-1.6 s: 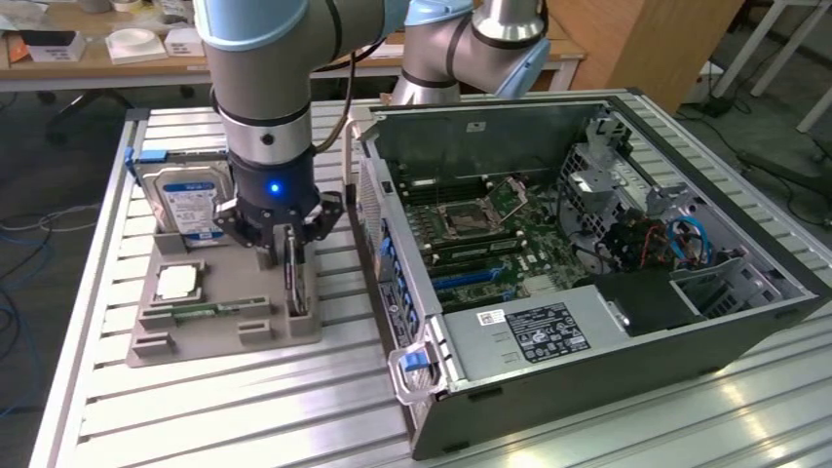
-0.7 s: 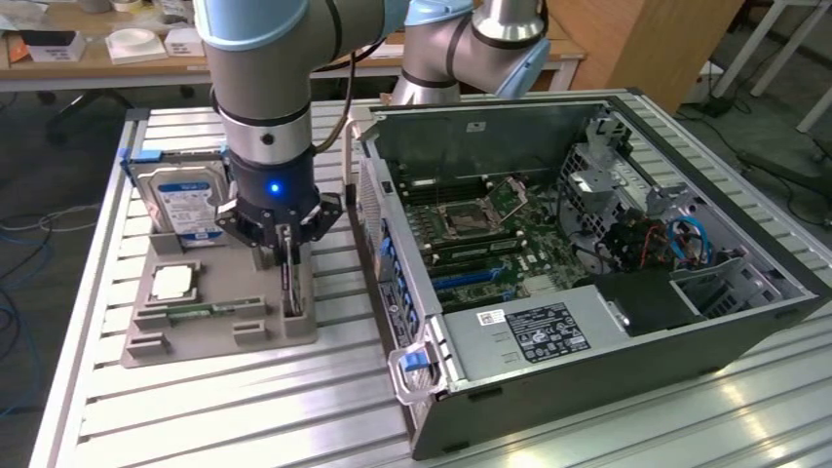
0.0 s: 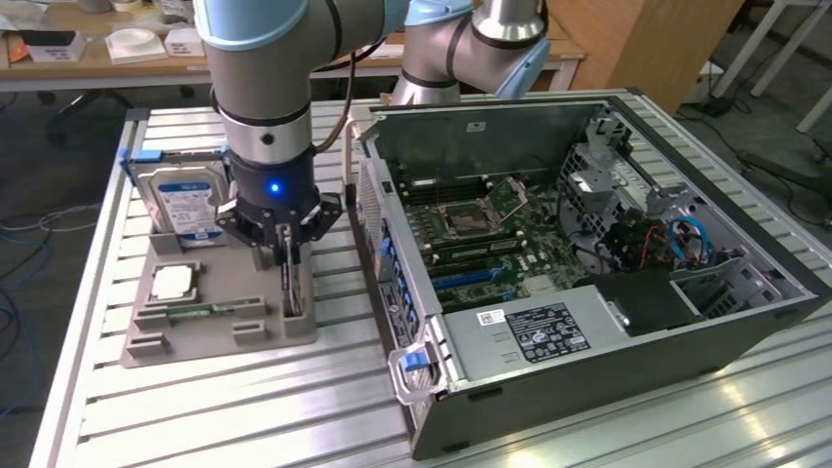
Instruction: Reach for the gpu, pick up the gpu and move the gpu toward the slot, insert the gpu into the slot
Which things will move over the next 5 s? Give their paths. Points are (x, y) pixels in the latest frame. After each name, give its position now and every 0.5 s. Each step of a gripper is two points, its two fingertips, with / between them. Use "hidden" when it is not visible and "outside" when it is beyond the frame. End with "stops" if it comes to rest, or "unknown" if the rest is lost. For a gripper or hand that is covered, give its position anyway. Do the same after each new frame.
graphics card: (289, 264) (288, 260) (287, 254) (285, 246) (283, 239) (282, 231) (280, 220) (278, 203) (276, 187) (274, 171) (272, 156)
gripper: (295, 259)/(281, 261) (295, 256)/(280, 257) (294, 251)/(280, 253) (293, 246)/(278, 247) (292, 239)/(277, 240) (291, 230)/(275, 231) (289, 221)/(274, 222) (287, 207)/(271, 208) (285, 191)/(268, 192) (283, 175)/(265, 176) (280, 158)/(262, 159)

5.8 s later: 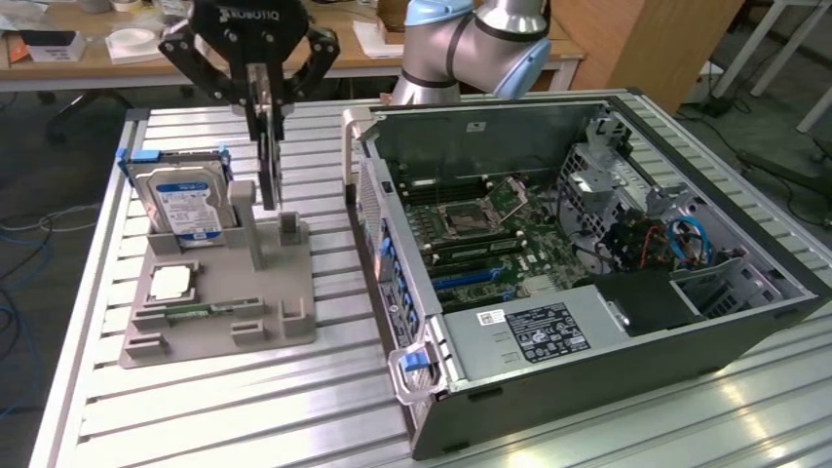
graphics card: (266, 134) (282, 128) (298, 122) (313, 115) (330, 112) (350, 113) (372, 115) (396, 117) (418, 118) (439, 120) (457, 121)
gripper: (277, 138)/(259, 139) (275, 120)/(256, 120) (296, 117)/(277, 117) (314, 115)/(296, 116) (337, 115)/(319, 115) (353, 114)/(336, 114) (376, 113)/(359, 113) (399, 112)/(383, 113) (420, 112)/(405, 112) (441, 112)/(426, 112) (460, 111)/(445, 111)

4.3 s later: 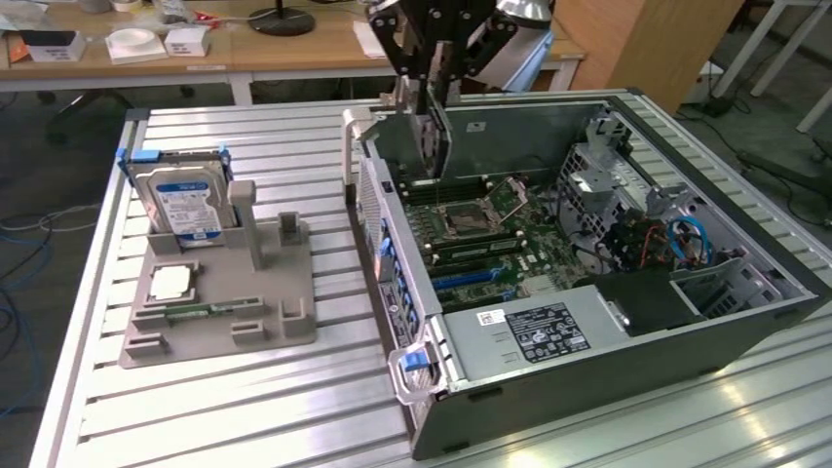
graphics card: (432, 120) (450, 120) (467, 121) (481, 121) (495, 120) (508, 119) (517, 119) (527, 118) (537, 117) stops
gripper: (433, 112)/(418, 112) (454, 111)/(439, 111) (467, 111)/(452, 111) (481, 110)/(467, 110) (496, 109)/(482, 110) (510, 109)/(496, 109) (523, 109)/(510, 109) (537, 108)/(524, 109) stops

